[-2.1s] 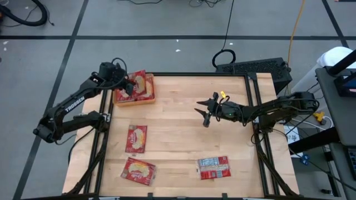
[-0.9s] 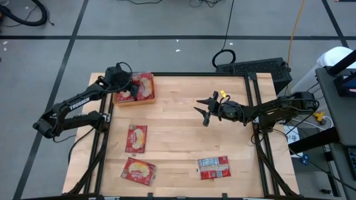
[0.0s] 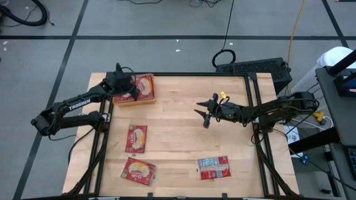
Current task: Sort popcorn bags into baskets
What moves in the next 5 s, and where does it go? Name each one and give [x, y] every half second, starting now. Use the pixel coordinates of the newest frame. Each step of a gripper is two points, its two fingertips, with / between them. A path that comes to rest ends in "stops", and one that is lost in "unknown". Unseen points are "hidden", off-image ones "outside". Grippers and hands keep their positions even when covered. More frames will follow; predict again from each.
red popcorn bag: [214, 168] [214, 168] [214, 168] [214, 168] [214, 168] [214, 168] [214, 167] [204, 162] [203, 160] [200, 158] [191, 150]
robot's left gripper: [133, 84]/[137, 86] [130, 87]/[132, 88] [134, 87]/[136, 88] [135, 86]/[137, 87] [149, 100]/[151, 102] [161, 124]/[161, 127] [166, 129]/[166, 132] [168, 127]/[168, 130] [168, 126]/[167, 135] [173, 133]/[172, 140] [175, 137]/[172, 145]
robot's right gripper: [194, 109]/[196, 104] [194, 111]/[196, 105] [194, 111]/[196, 106] [197, 126]/[199, 121] [204, 154]/[204, 148] [196, 166]/[196, 158] [199, 161]/[198, 156] [192, 145]/[192, 145] [196, 142]/[196, 142] [209, 161]/[209, 158] [197, 153]/[197, 148]

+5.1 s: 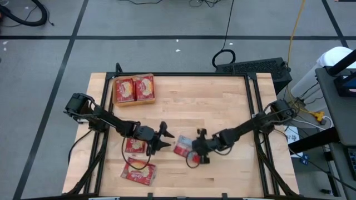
red popcorn bag: [189, 149] [185, 139] [185, 137] [184, 135] [184, 130] [183, 124] [184, 119] [189, 112] [193, 106] [192, 104] [188, 105]
robot's left gripper: [174, 137]/[171, 145] [171, 134]/[168, 137] [172, 134]/[170, 135] [172, 131]/[172, 131] [173, 117]/[173, 117] [174, 115]/[174, 115] [174, 115]/[174, 115] [170, 107]/[172, 114] [170, 109]/[172, 116] [175, 107]/[175, 116] [175, 106]/[175, 119]
robot's right gripper: [195, 148]/[195, 143] [191, 137]/[190, 133] [187, 135]/[186, 131] [189, 131]/[189, 126] [184, 142]/[186, 132] [180, 127]/[185, 118] [182, 118]/[182, 117] [189, 112]/[189, 112] [194, 107]/[194, 106] [192, 105]/[193, 105] [190, 108]/[190, 108]

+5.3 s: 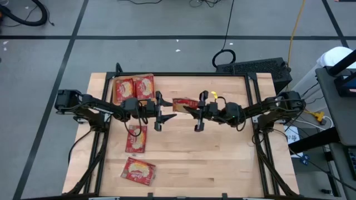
red popcorn bag: [186, 106] [179, 107] [172, 108] [168, 110] [168, 110] [167, 104] [163, 100] [159, 96] [157, 95] [149, 85] [132, 84]
robot's left gripper: [177, 106]/[177, 115] [173, 104]/[173, 105] [157, 105]/[157, 106] [157, 110]/[157, 111] [158, 105]/[158, 106] [145, 93]/[149, 102] [149, 95]/[150, 104] [162, 97]/[161, 108] [163, 100]/[162, 105] [154, 90]/[154, 91] [131, 88]/[131, 88]
robot's right gripper: [184, 106]/[184, 105] [182, 105]/[182, 104] [191, 106]/[196, 100] [176, 111]/[180, 103] [174, 111]/[174, 111] [178, 105]/[178, 105] [185, 96]/[185, 96] [172, 97]/[172, 97] [167, 97]/[167, 96] [162, 97]/[164, 93] [160, 110]/[162, 104]

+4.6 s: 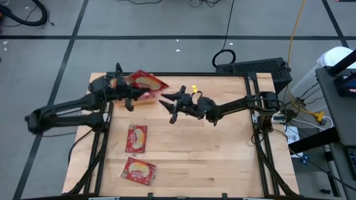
red popcorn bag: [147, 82] [128, 84] [128, 89] [131, 95] [135, 100] [137, 101] [145, 95] [147, 90] [147, 87] [145, 81] [134, 79]
robot's left gripper: [150, 88]/[150, 89] [127, 89]/[128, 90] [120, 94]/[121, 95] [128, 98]/[128, 99] [131, 106]/[131, 107] [134, 107]/[134, 108] [131, 94]/[133, 100] [138, 95]/[139, 101] [139, 93]/[140, 97] [136, 90]/[136, 90] [126, 85]/[126, 85]
robot's right gripper: [160, 100]/[162, 95] [160, 111]/[163, 105] [161, 112]/[163, 106] [161, 109]/[163, 103] [147, 105]/[149, 96] [145, 105]/[146, 101] [151, 97]/[151, 97] [153, 90]/[153, 90] [153, 90]/[153, 90] [155, 89]/[156, 86] [175, 88]/[177, 84]

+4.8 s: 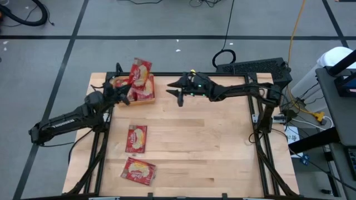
red popcorn bag: [140, 74] [127, 85] [124, 88] stops
red popcorn bag: [136, 139] [136, 139] [136, 139] [136, 139] [136, 139] [136, 139] [139, 139] [144, 138] [150, 137] [156, 137] [162, 137]
robot's left gripper: [132, 84]/[132, 84] [121, 91]/[121, 91] [117, 93]/[120, 93] [116, 90]/[121, 90] [138, 95]/[142, 99] [138, 122]/[141, 126] [135, 134]/[138, 139] [146, 131]/[149, 136] [139, 133]/[142, 138] [146, 131]/[149, 136] [152, 131]/[155, 136]
robot's right gripper: [166, 90]/[167, 85] [185, 92]/[186, 87] [187, 96]/[189, 91] [186, 98]/[188, 93] [171, 117]/[173, 112] [161, 128]/[163, 123] [164, 135]/[165, 130] [166, 133]/[168, 129] [165, 129]/[169, 124] [168, 130]/[172, 125] [169, 133]/[173, 129]

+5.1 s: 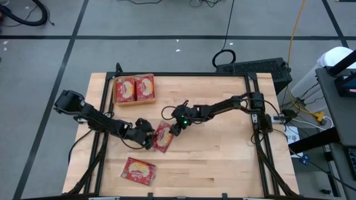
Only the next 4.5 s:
red popcorn bag: [163, 137] [166, 131] [168, 125] [167, 121] [162, 118] [158, 115] [157, 107] [156, 104] [158, 101] [160, 96]
robot's left gripper: [154, 131]/[156, 136] [156, 130]/[158, 136] [155, 120]/[156, 129] [162, 115]/[162, 123] [165, 117]/[165, 118] [156, 113]/[156, 113] [156, 103]/[156, 103] [156, 102]/[156, 103] [154, 101]/[154, 107] [149, 98]/[150, 106]
robot's right gripper: [169, 133]/[172, 129] [169, 130]/[169, 129] [177, 120]/[177, 120] [176, 118]/[176, 117] [173, 115]/[173, 114] [176, 113]/[178, 106] [166, 109]/[168, 102] [164, 105]/[165, 101] [165, 102]/[165, 102] [167, 94]/[167, 93]

